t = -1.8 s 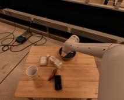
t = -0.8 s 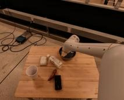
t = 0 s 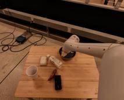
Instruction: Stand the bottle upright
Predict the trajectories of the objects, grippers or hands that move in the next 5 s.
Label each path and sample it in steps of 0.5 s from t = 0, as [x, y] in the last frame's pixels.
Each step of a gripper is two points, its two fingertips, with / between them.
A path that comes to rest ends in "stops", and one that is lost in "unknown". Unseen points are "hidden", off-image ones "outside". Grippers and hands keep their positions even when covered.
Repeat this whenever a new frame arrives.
small plastic bottle with white cap: [55, 62] [55, 62] [55, 62] [55, 62] [55, 62] [55, 62] [55, 62] [56, 61] [56, 61] [58, 59] [65, 59]
robot's right gripper: [65, 49]/[63, 57] [65, 49]/[62, 58] [60, 52]/[58, 61] [56, 54]/[54, 63] [55, 55]/[53, 63] [54, 57]/[52, 65] [54, 59]/[52, 66] [55, 59]/[53, 66] [55, 62]/[55, 63] [57, 61]/[57, 62] [63, 59]/[63, 60]

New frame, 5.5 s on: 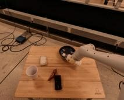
small plastic bottle with white cap: [73, 60] [78, 65] [80, 67] [81, 68] [83, 68] [84, 68] [84, 68] [84, 68] [84, 68] [84, 68] [83, 65]
robot's right gripper: [71, 61]/[71, 61] [77, 65]/[76, 66] [79, 69]/[79, 69] [80, 67]/[79, 73] [82, 64]/[80, 74] [81, 63]/[80, 73] [79, 62]/[78, 72] [81, 62]/[81, 72] [80, 64]/[80, 73] [80, 68]/[80, 70] [79, 66]/[79, 66]

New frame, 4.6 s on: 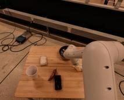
small plastic bottle with white cap: [84, 68] [83, 65] [84, 61] [83, 61] [83, 60] [81, 59] [80, 59] stops
robot's right gripper: [80, 68]/[80, 69] [79, 65]/[79, 65] [80, 60]/[80, 61] [82, 60]/[81, 60] [81, 58]/[81, 59] [80, 57]/[79, 58] [79, 57]/[79, 58] [79, 57]/[78, 58] [81, 55]/[76, 60] [82, 55]/[76, 62] [82, 56]/[76, 62]

